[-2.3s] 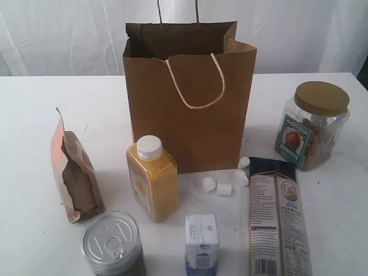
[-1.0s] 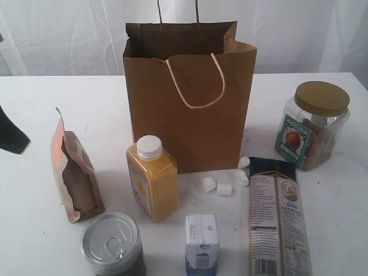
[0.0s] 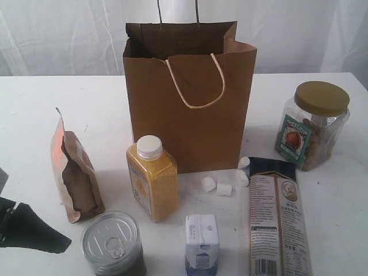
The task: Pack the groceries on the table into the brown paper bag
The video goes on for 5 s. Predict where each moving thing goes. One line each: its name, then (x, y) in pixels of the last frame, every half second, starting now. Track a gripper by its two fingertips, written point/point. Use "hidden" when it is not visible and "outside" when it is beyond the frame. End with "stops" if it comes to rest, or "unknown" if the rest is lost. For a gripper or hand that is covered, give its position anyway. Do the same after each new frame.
dark can with silver lid: (114, 252) (114, 252) (114, 252) (114, 252) (117, 238) (119, 220) (119, 218) (120, 225) (121, 230) (131, 226) (139, 219)
brown pouch with orange label: (75, 171) (75, 171) (75, 171) (75, 171) (75, 171) (76, 168) (76, 166) (76, 166) (76, 166) (76, 164) (77, 161)
robot's left gripper: (63, 230)/outside (56, 203)/(73, 275) (73, 209)/(93, 273) (85, 225)/outside (99, 226)/(124, 273) (105, 212)/(133, 239) (106, 214)/(130, 243) (99, 228)/(115, 271) (104, 211)/(118, 252) (120, 210)/(133, 250) (128, 205)/(145, 238)

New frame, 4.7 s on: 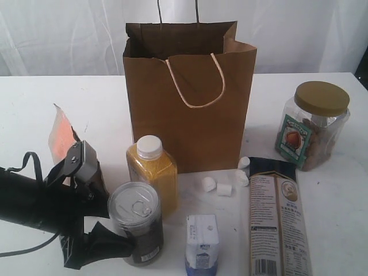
dark can with silver lid: (136, 224) (141, 216) (159, 208) (159, 208) (159, 208) (159, 208) (159, 208) (159, 208) (159, 208) (156, 208) (149, 210)
yellow millet bottle with white cap: (152, 179) (156, 177) (162, 172) stops
brown pouch with orange label: (76, 163) (77, 160) (78, 159) (78, 159) (78, 159) (79, 159) (69, 157) stops
robot's left gripper: (126, 208)/(140, 245) (128, 204)/(145, 237) (138, 221)/(140, 225) (136, 230)/(137, 232) (119, 175)/(121, 176) (102, 139)/(104, 140) (75, 178)/(77, 178) (107, 201)/(108, 203) (96, 190)/(119, 224) (120, 211)/(145, 243) (129, 194)/(147, 233)
robot's right gripper: outside outside outside outside outside outside outside (219, 181)/(219, 181) (173, 189)/(173, 189) (192, 191)/(192, 191) (183, 198)/(183, 198)

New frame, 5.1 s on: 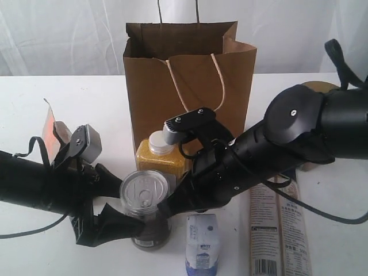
dark can with silver lid: (147, 210) (132, 208) (127, 205) (127, 204) (122, 184) (108, 105) (121, 7) (151, 24) (152, 25) (149, 29) (148, 28)
robot's left gripper: (132, 189)/(150, 226) (137, 191)/(155, 227) (137, 186)/(158, 215) (137, 186)/(157, 212) (136, 170)/(154, 201) (99, 26)/(125, 76) outside outside/(182, 6) outside/(185, 6) outside/(181, 15) outside/(177, 15)
robot's right gripper: (177, 203)/(177, 203) (160, 216)/(160, 216) (148, 211)/(148, 211) (151, 181)/(151, 181) (174, 155)/(174, 155) (312, 58)/(312, 58) (343, 88)/(343, 88) (347, 102)/(347, 102) (345, 104)/(345, 104) (337, 94)/(337, 94) (333, 94)/(333, 94)

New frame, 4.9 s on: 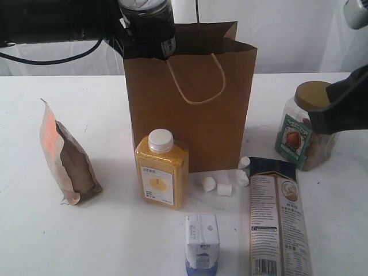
robot's left gripper: outside/(178, 12) outside/(176, 2) outside/(182, 11) outside/(185, 12) outside/(184, 5) outside (64, 7)/(93, 54) (66, 67)/(96, 105) (71, 161)/(93, 204) (117, 149)/(123, 209) (123, 157)/(140, 201)
robot's right gripper: (334, 93)/(334, 93) (328, 97)/(328, 97) (328, 97)/(328, 97) (328, 97)/(328, 97) (328, 97)/(328, 97) (332, 104)/(332, 104) (322, 130)/(322, 130) (347, 134)/(347, 134) (244, 147)/(244, 147) (200, 163)/(200, 163) (196, 155)/(196, 155)

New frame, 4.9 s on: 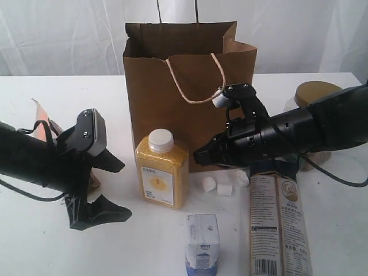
yellow millet bottle with white cap: (162, 170) (161, 170) (158, 168) (163, 174) (168, 181) (173, 187) (167, 194) (162, 198) (163, 198) (165, 203) (165, 205)
robot's left gripper: (121, 153)/(136, 201) (121, 140)/(147, 173) (141, 158)/(162, 191) (136, 157)/(159, 190) (145, 156)/(168, 187) (162, 170)/(174, 208) (158, 169)/(172, 206) (160, 171)/(174, 208) (167, 178)/(177, 212) (166, 189)/(171, 217) (165, 189)/(171, 217)
robot's right gripper: (197, 159)/(197, 159) (191, 156)/(191, 156) (181, 158)/(181, 158) (202, 150)/(202, 150) (184, 142)/(184, 142) (180, 146)/(180, 146) (168, 178)/(168, 178) (168, 182)/(168, 182) (171, 183)/(171, 183) (177, 184)/(177, 184) (175, 186)/(175, 186)

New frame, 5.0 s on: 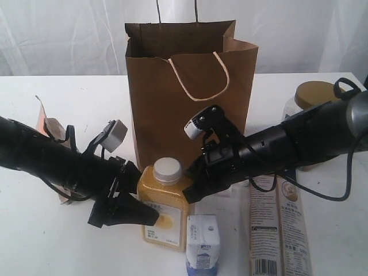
yellow millet bottle with white cap: (165, 205) (164, 204) (164, 202) (164, 203) (164, 204) (164, 201) (164, 190) (164, 175) (159, 142) (156, 91) (153, 54)
robot's left gripper: (165, 189)/(171, 217) (167, 189)/(172, 217) (172, 172)/(173, 202) (176, 178)/(173, 210) (175, 179)/(172, 209) (176, 177)/(173, 207) (174, 172)/(169, 202) (176, 138)/(174, 170) (169, 99)/(166, 141) (152, 35)/(161, 81) (143, 1)/(160, 41)
robot's right gripper: (175, 186)/(175, 186) (174, 186)/(174, 186) (176, 185)/(176, 185) (193, 169)/(193, 169) (203, 157)/(203, 157) (208, 161)/(208, 161) (219, 166)/(219, 165) (220, 165)/(220, 165) (255, 178)/(255, 178) (280, 190)/(280, 190) (285, 211)/(285, 211)

